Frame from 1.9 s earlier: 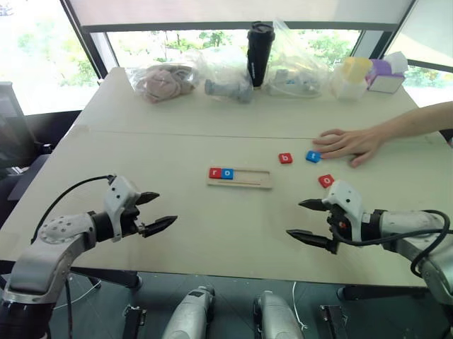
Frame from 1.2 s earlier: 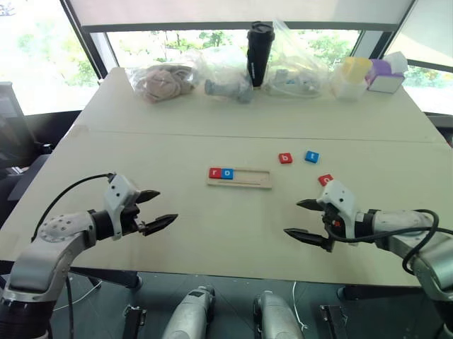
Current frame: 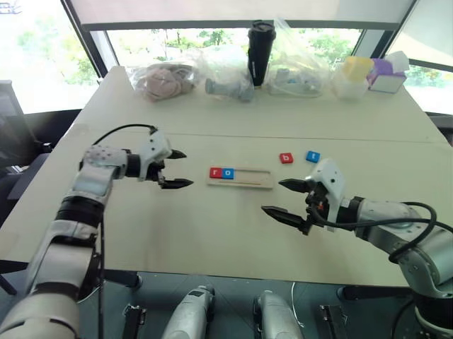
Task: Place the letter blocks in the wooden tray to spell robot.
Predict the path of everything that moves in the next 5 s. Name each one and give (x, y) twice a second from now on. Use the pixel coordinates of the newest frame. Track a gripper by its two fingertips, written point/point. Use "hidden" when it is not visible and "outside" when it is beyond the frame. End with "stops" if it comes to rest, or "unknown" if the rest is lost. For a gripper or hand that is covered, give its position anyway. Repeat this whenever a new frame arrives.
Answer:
wooden tray: (239, 178) (241, 177) (243, 174) (246, 197) (241, 210) (241, 212) (239, 212) (236, 212) (233, 211) stops
red letter r block: (215, 173) (217, 172) (219, 173) (219, 191) (217, 202) (215, 204) (212, 205) (210, 205) (207, 205) stops
blue letter o block: (227, 174) (229, 173) (232, 172) (233, 192) (230, 204) (229, 206) (226, 206) (224, 207) (221, 206) stops
red letter b block: (285, 158) (287, 158) (287, 157) (287, 157) (286, 157) (286, 157) (283, 157) (281, 156) (279, 155) (304, 172) (306, 202)
blue letter t block: (312, 157) (314, 157) (313, 157) (313, 157) (312, 157) (312, 157) (310, 155) hidden hidden (301, 153) (301, 153)
left gripper: (187, 156)/(194, 182) (210, 162)/(215, 187) (221, 167)/(224, 185) (223, 184)/(221, 205) (221, 196)/(218, 217) (219, 196)/(216, 224) (210, 185)/(210, 215) (181, 170)/(192, 198) (181, 170)/(195, 197) (195, 177)/(207, 206) (199, 183)/(209, 212)
right gripper: (278, 182)/(261, 207) (280, 187)/(261, 211) (284, 190)/(262, 212) (292, 189)/(272, 211) (292, 189)/(272, 210) (290, 190)/(269, 210) (295, 166)/(271, 179) (286, 150)/(266, 154) (285, 153)/(270, 155) (312, 170)/(295, 172) (315, 198)/(296, 197)

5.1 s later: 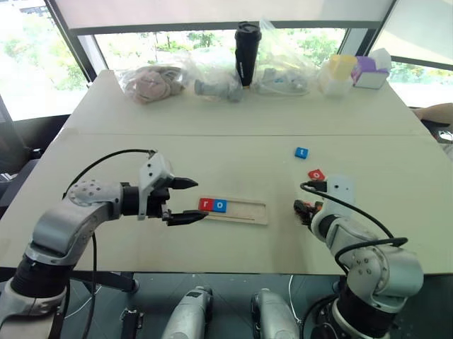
red letter b block: (305, 208) (304, 210) (306, 210) (304, 208) (258, 197) (240, 206) (236, 206) stops
left gripper: (199, 184)/(209, 213) (193, 184)/(202, 212) (190, 193)/(197, 226) (193, 195)/(198, 230) (185, 194)/(190, 228) stops
right gripper: (314, 203)/(295, 203) (304, 207)/(286, 232) (311, 196)/(299, 219) (306, 203)/(301, 215) (260, 189)/(257, 206) (242, 198)/(239, 214) (237, 199)/(234, 214) (246, 174)/(238, 199) (292, 163)/(276, 188) (249, 188)/(236, 216) (248, 182)/(236, 210)

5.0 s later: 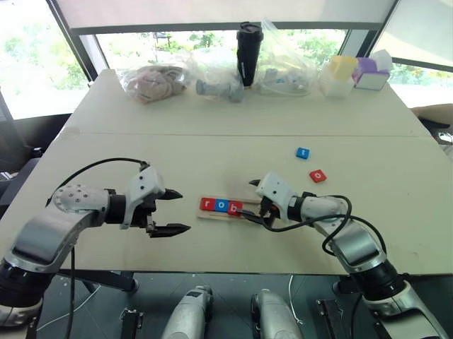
red letter o block: (317, 176) (317, 176) (317, 176) (317, 176) (317, 176) (317, 176) (316, 177) (306, 199) (302, 208) stops
left gripper: (183, 196)/(191, 227) (184, 196)/(192, 227) (185, 196)/(193, 227) (186, 198)/(194, 227) (186, 198)/(194, 228) (189, 194)/(197, 225) (189, 194)/(197, 224) (191, 194)/(199, 224) (191, 195)/(199, 225) (191, 200)/(195, 233) (192, 205)/(194, 240)
right gripper: (248, 182)/(236, 210) (245, 188)/(235, 217) (243, 189)/(234, 218) (243, 184)/(231, 211) (300, 146)/(275, 162) (317, 167)/(295, 170) (323, 172)/(306, 174) (314, 194)/(297, 192) (307, 191)/(284, 192) (305, 187)/(282, 199) (303, 195)/(289, 208)

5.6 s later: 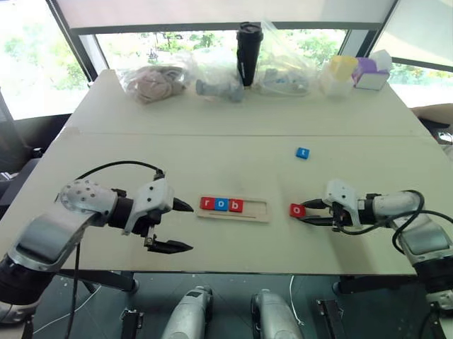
red letter o block: (297, 210) (266, 206) (252, 207) (250, 206) (248, 206) stops
left gripper: (194, 210)/(193, 248) (194, 198)/(197, 233) (193, 197)/(198, 230) (193, 196)/(199, 230) (193, 197)/(199, 230) (192, 198)/(199, 230) (192, 197)/(198, 229) (192, 195)/(199, 228) (194, 193)/(201, 226) (194, 189)/(203, 221) (190, 161)/(204, 191)
right gripper: (300, 204)/(297, 218) (270, 200)/(266, 215) (255, 200)/(252, 215) (254, 195)/(250, 213) (257, 181)/(250, 207) (269, 177)/(256, 198) (258, 188)/(246, 212) (262, 176)/(250, 196) (304, 145)/(284, 146) (306, 150)/(287, 152) (302, 152)/(286, 157)

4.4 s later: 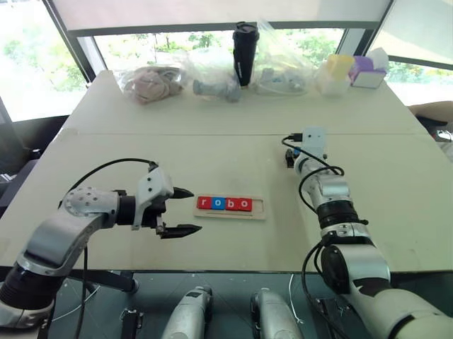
blue letter t block: (299, 152) (296, 153) (306, 188) (300, 201) (299, 205) (299, 204) (290, 202) (262, 209) (261, 209) (258, 207) (258, 205)
left gripper: (195, 195)/(202, 227) (191, 167)/(204, 197) (198, 165)/(212, 195) (209, 190)/(216, 224) (206, 200)/(210, 235) (206, 199)/(209, 235) (197, 196)/(203, 230) (193, 189)/(200, 222) stops
right gripper: (306, 150)/(287, 151) (303, 151)/(286, 156) (315, 186)/(299, 186) (312, 191)/(293, 202) (317, 183)/(296, 207) (306, 189)/(296, 212) (292, 195)/(288, 210) (264, 201)/(263, 217) (263, 201)/(263, 217) (259, 198)/(258, 216) (258, 188)/(256, 216)

